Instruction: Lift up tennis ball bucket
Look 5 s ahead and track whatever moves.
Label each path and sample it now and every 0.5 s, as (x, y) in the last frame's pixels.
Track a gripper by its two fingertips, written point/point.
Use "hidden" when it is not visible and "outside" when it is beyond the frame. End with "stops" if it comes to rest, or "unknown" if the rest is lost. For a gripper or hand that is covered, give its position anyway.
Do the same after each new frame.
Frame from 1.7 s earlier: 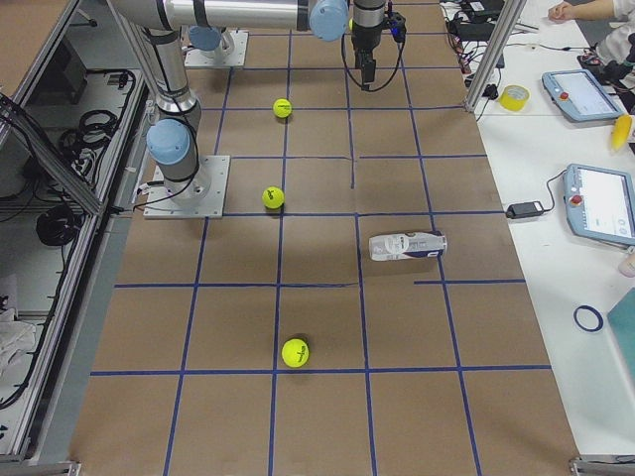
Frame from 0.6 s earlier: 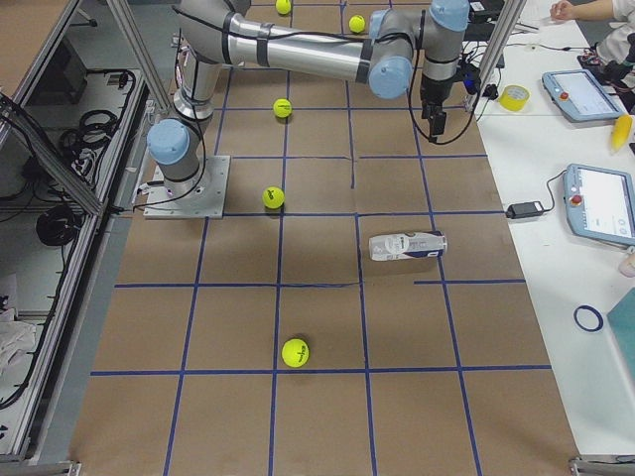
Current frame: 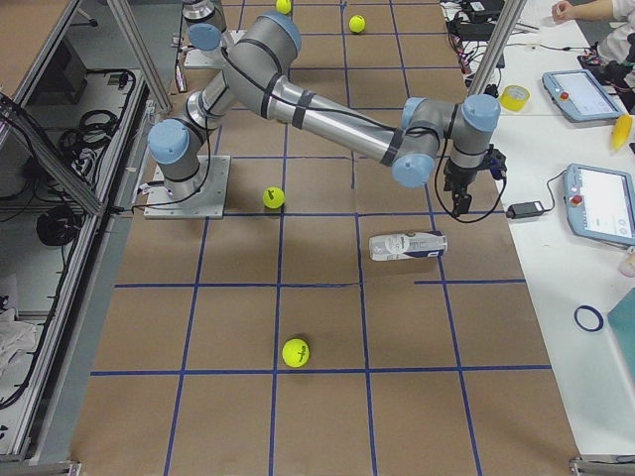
clear tennis ball can: (408, 246) (407, 246) (407, 245) (407, 245) (407, 244) (407, 243) (406, 206) (404, 168) (403, 130) (392, 115) (380, 101)
robot's right gripper: (448, 194)/(456, 218) (440, 216)/(450, 240) (435, 223)/(446, 247) (431, 229)/(441, 254) (431, 229)/(441, 254) (433, 230)/(440, 250) (435, 205)/(442, 225) (431, 149)/(445, 165) (405, 105)/(425, 112) (378, 78)/(398, 76) (358, 70)/(376, 66)

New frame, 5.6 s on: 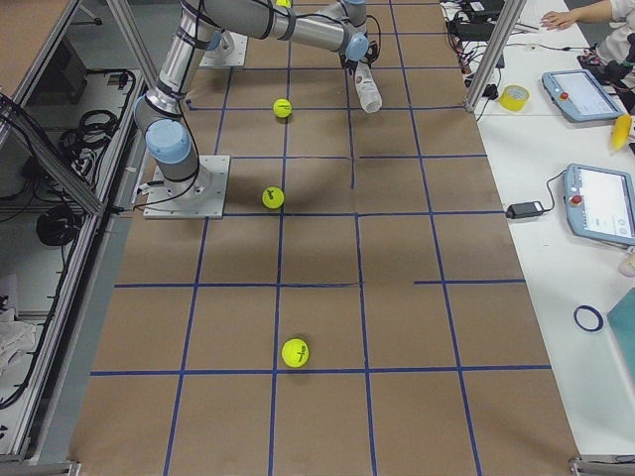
clear tennis ball can: (366, 86) (370, 89) (375, 92) (387, 89) (393, 87) (389, 88) (385, 88) (389, 88) stops
robot's left gripper: outside outside outside outside (367, 15)/(373, 18) (385, 36)/(393, 34) (389, 49)/(398, 47) (380, 58)/(390, 57) (376, 66)/(386, 66) (380, 66)/(392, 65) (382, 69)/(393, 68)
robot's right gripper: (351, 75)/(368, 70) (352, 78)/(373, 72) (370, 74)/(394, 74) (375, 70)/(400, 76) (356, 51)/(382, 58) (340, 53)/(365, 63) (336, 46)/(357, 60) (346, 52)/(354, 70) (346, 43)/(352, 64) (341, 41)/(347, 62) (341, 45)/(346, 66)

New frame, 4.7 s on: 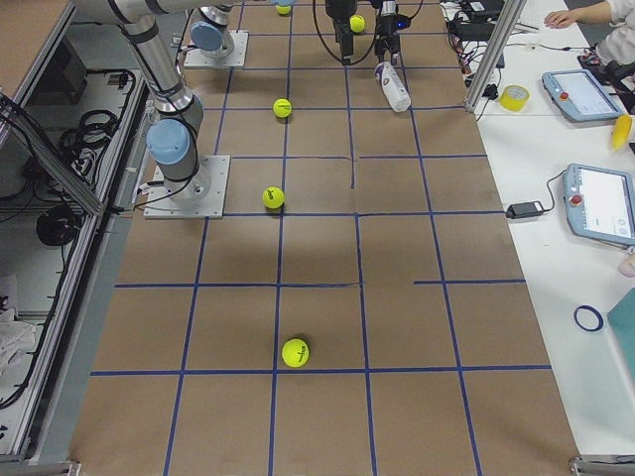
clear tennis ball can: (393, 87) (392, 88) (395, 81) (394, 71) (383, 52) (383, 54) stops
robot's left gripper: (382, 67)/(394, 66) (383, 70)/(394, 68) (389, 69)/(392, 68) (397, 48)/(399, 48) (389, 31)/(389, 32) (388, 35)/(388, 36) (386, 43)/(386, 44) (384, 44)/(385, 48) (382, 27)/(387, 39) outside/(372, 8) outside

